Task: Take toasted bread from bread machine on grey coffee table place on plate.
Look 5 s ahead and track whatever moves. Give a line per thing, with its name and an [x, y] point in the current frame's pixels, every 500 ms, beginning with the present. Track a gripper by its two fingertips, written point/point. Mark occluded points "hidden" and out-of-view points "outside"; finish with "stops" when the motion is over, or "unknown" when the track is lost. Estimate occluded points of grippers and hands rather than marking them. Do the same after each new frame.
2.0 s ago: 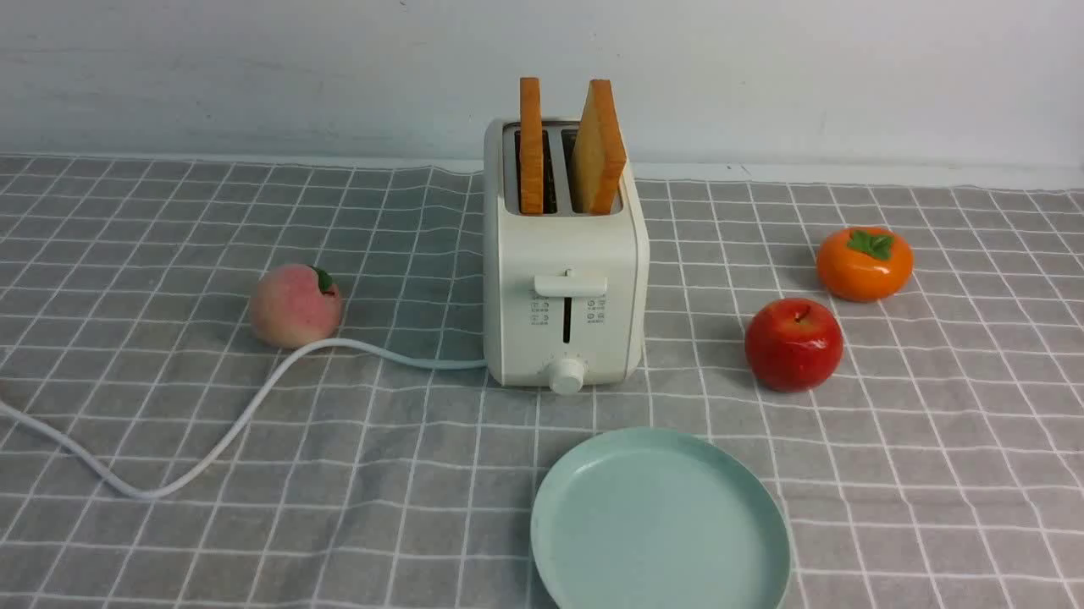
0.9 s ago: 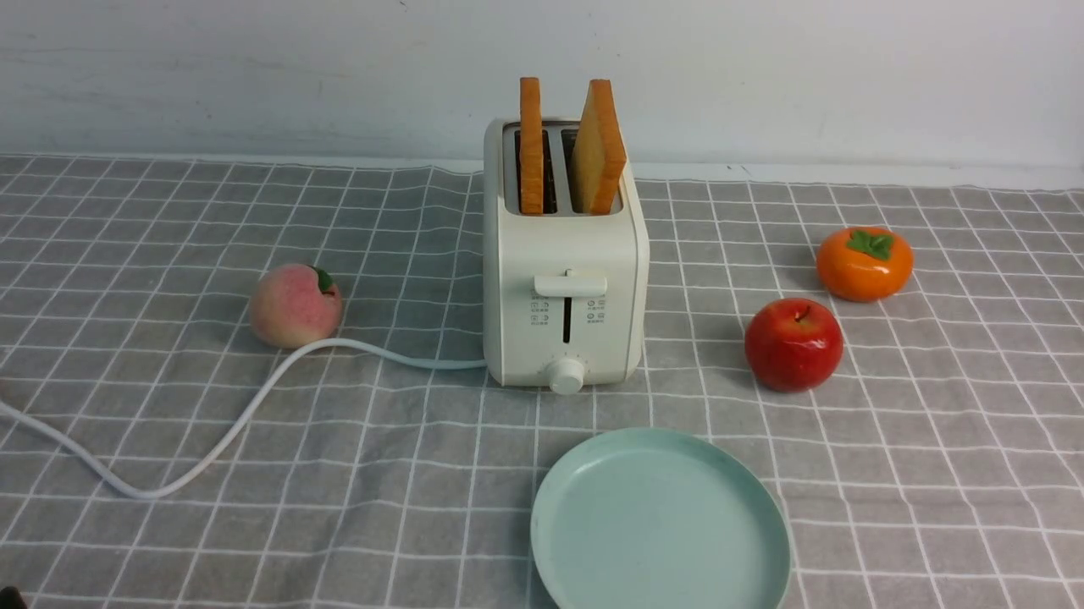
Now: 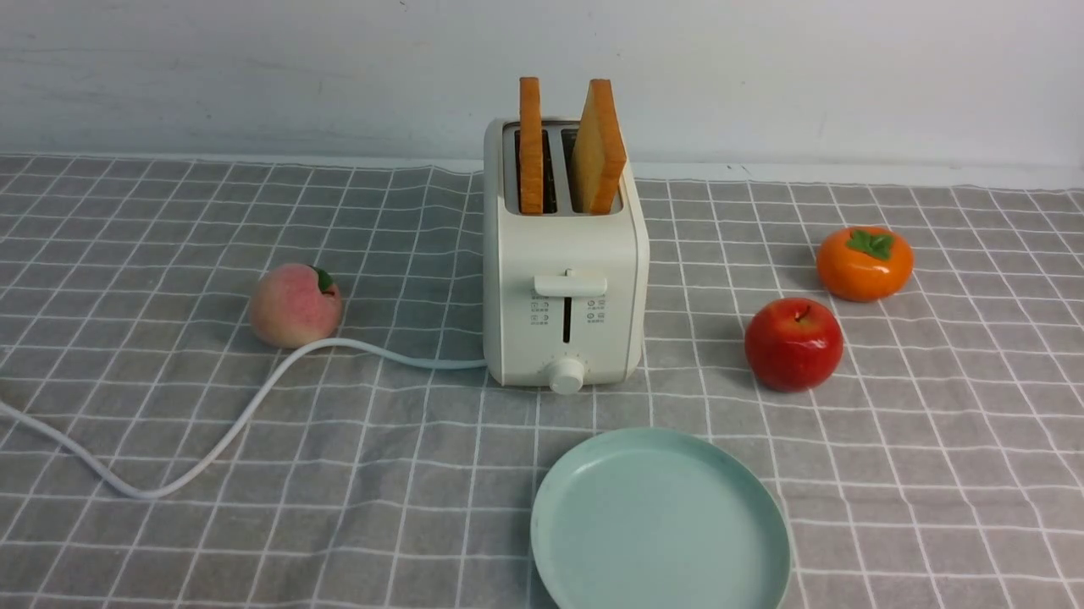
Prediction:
toast slice: [596, 154] [596, 154] [596, 154] [596, 154] [596, 154] [596, 154] [601, 152] [665, 195] [837, 333] [620, 524] [647, 545]
robot's left gripper: outside outside outside [37, 485]/[85, 462] [150, 558]/[195, 538] [145, 605]/[191, 585] [146, 603]/[192, 583] [146, 598]/[193, 579] [165, 535]/[208, 515] [164, 537]/[207, 518] [179, 529]/[222, 512]
robot's right gripper: outside outside outside [846, 292]/[871, 309] [590, 141]/[625, 136] [606, 104]/[651, 109] [596, 139]/[637, 143] [671, 30]/[684, 31] [825, 268]/[840, 267] [636, 468]/[648, 469] [644, 422]/[708, 410]

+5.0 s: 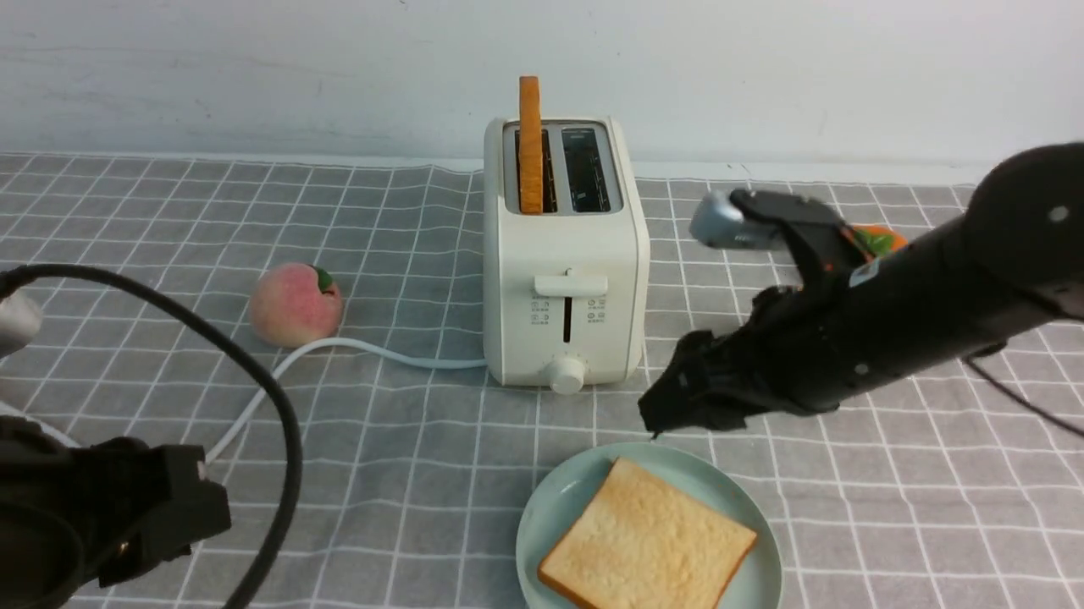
toast slice: [530, 152] [530, 152] [505, 126] [464, 82] [423, 38] [482, 167] [607, 413] [621, 474] [594, 508] [588, 516] [588, 516]
robot's left gripper: [179, 529]/[222, 512] [336, 269]/[377, 252] [482, 164]/[557, 156] [518, 168]/[576, 157] [467, 12]/[483, 10] [322, 20]/[342, 20] [542, 463]/[556, 459] [580, 460]/[593, 452] [523, 486]/[595, 461] [395, 455]/[437, 434] [321, 531]/[321, 531]
robot's right gripper: [644, 422]/[708, 410] [732, 362]/[784, 333] [850, 404]/[906, 368] [866, 431]/[920, 391] [860, 406]/[912, 362] [773, 149]/[837, 133] [739, 266]/[794, 241] [743, 322]/[795, 292] [741, 338]/[792, 307] [781, 326]/[784, 324] [861, 296]/[861, 296]

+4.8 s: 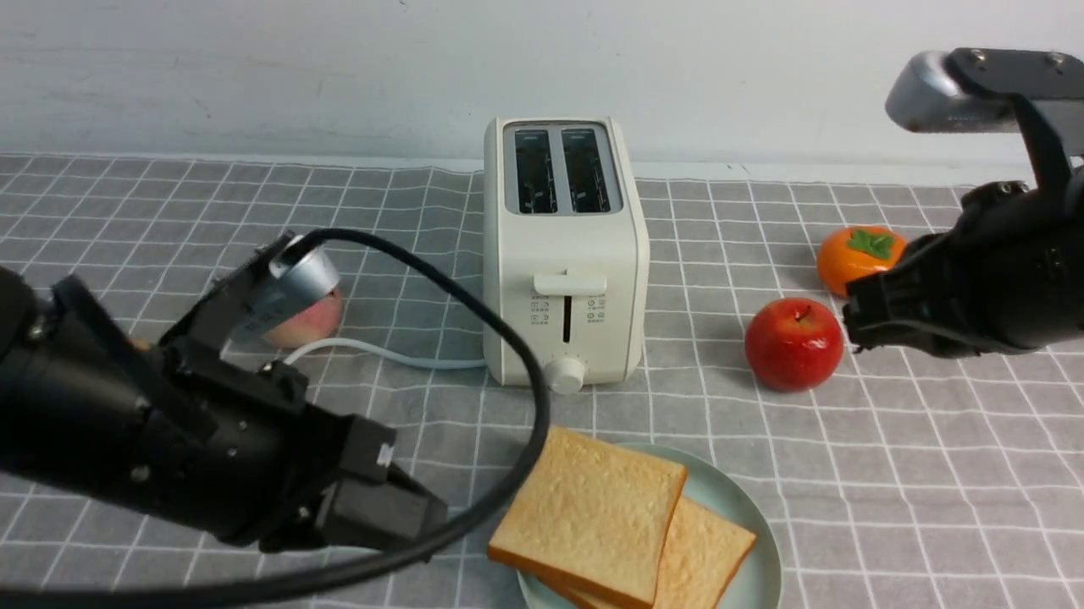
robot's left gripper: [432, 527]/[432, 527] [90, 604]/[90, 604] outside outside outside outside outside outside stops
robot's right gripper: [851, 322]/[851, 322] [910, 311]/[910, 311] [1018, 482]/[1019, 481] [1016, 484]/[1019, 483] [1015, 485]/[1020, 483] [1013, 487]/[1021, 483] [1013, 487]/[1022, 483] [1011, 491]/[1023, 486] [1009, 494]/[1025, 487] [1008, 495]/[1026, 488] outside

